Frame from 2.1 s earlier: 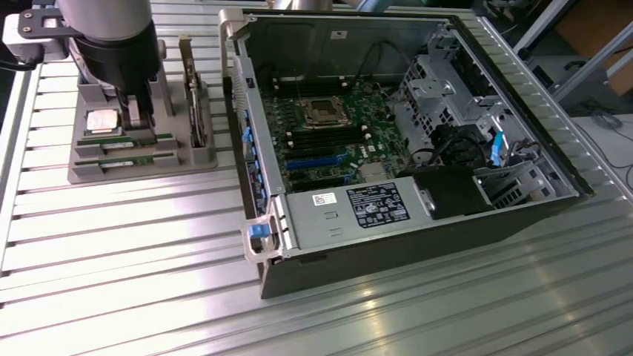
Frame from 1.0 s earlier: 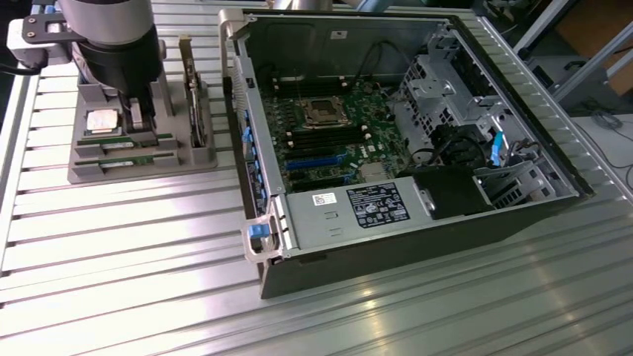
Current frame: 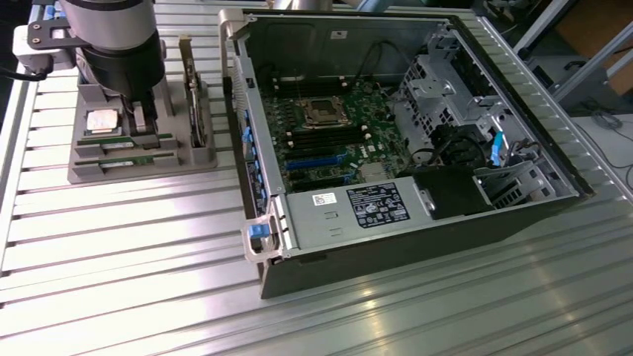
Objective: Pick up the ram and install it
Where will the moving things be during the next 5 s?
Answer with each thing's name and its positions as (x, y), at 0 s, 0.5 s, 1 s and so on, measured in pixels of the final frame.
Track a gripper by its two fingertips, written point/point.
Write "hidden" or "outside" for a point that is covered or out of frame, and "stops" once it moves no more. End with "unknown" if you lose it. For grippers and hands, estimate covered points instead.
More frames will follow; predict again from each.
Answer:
robot gripper: (149, 147)/(147, 138) (151, 148)/(149, 140) (153, 150)/(151, 141) (155, 153)/(153, 144) (156, 155)/(154, 146) (157, 156)/(155, 147) (157, 157)/(155, 148) (158, 158)/(156, 149) stops

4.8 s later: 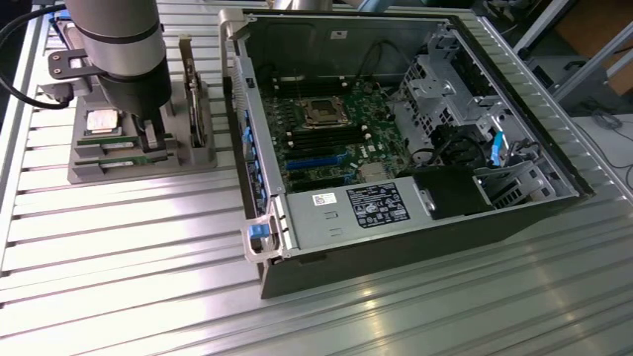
robot gripper: (158, 161)/(156, 152) (159, 163)/(157, 154) (160, 164)/(158, 155) (159, 163)/(157, 154) (156, 162)/(154, 154) (147, 163)/(145, 155) (139, 164)/(138, 155) (136, 164)/(135, 155) stops

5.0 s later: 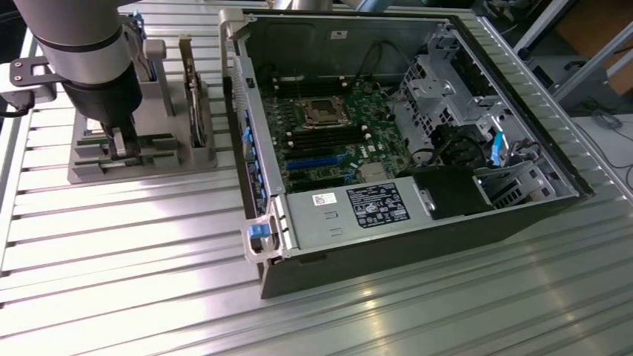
green RAM stick: (126, 161) (125, 160) (125, 160) (124, 158) (123, 157) (121, 154) (120, 152) (118, 149) (117, 147) (116, 146) (114, 143)
robot gripper: (133, 164)/(132, 156) (133, 163)/(132, 157) (133, 162)/(132, 157) (132, 160)/(131, 156) (131, 159)/(130, 154) (130, 156)/(129, 151) (129, 153)/(128, 148) (127, 150)/(126, 145) (126, 148)/(125, 143) (125, 147)/(124, 142) (123, 144)/(122, 139)

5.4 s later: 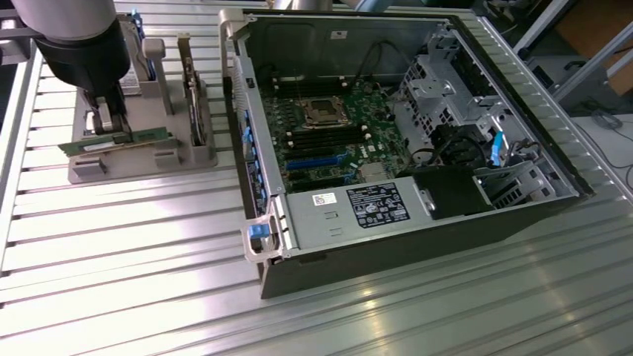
green RAM stick: (114, 141) (113, 140) (112, 138) (111, 137) (111, 137) (111, 136) (110, 134) (108, 133) stops
robot gripper: (122, 142)/(121, 137) (121, 141)/(120, 136) (120, 139)/(119, 134) (120, 138)/(119, 133) (119, 138)/(118, 133) (119, 137)/(118, 132) (118, 135)/(117, 130) (117, 134)/(116, 129) stops

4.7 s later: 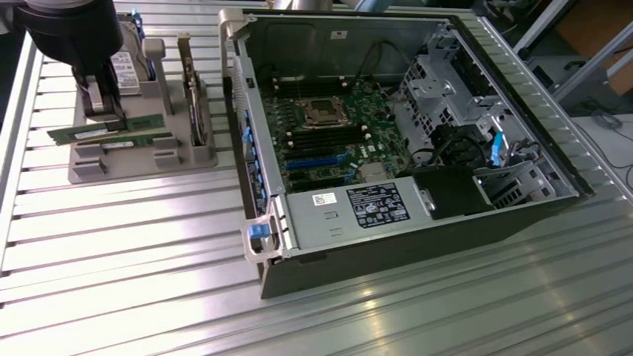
green RAM stick: (107, 130) (106, 128) (105, 127) (104, 125) (103, 124) (102, 123) (101, 120) (100, 118) (98, 116) (97, 113) (96, 111)
robot gripper: (116, 131)/(115, 126) (115, 129)/(114, 124) (114, 127)/(113, 122) (114, 125)/(113, 120) (113, 124)/(112, 119) (112, 123)/(111, 118) (111, 121)/(110, 116) (110, 118)/(109, 113) (108, 116)/(107, 111) (107, 114)/(106, 109) (106, 112)/(105, 107)

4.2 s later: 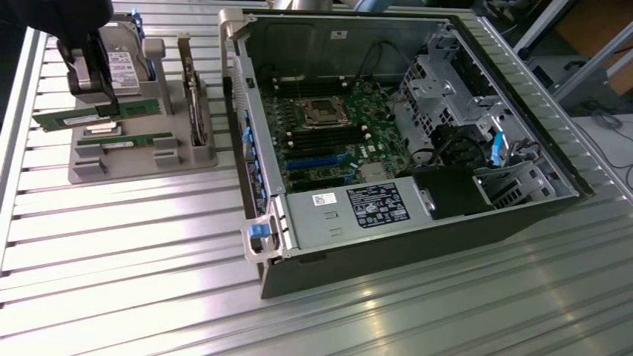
green RAM stick: (98, 115) (97, 112) (95, 110) (94, 108) (93, 106) (91, 103) (90, 101) (89, 99) (87, 98) (85, 96) (83, 93)
robot gripper: (108, 116)/(107, 111) (107, 113)/(106, 108) (105, 111)/(104, 106) (104, 109)/(103, 103) (103, 107)/(102, 101) (101, 104)/(100, 98) (100, 101)/(99, 95) (98, 99)/(97, 93) (97, 97)/(96, 91) (96, 95)/(95, 89) (95, 93)/(94, 87)

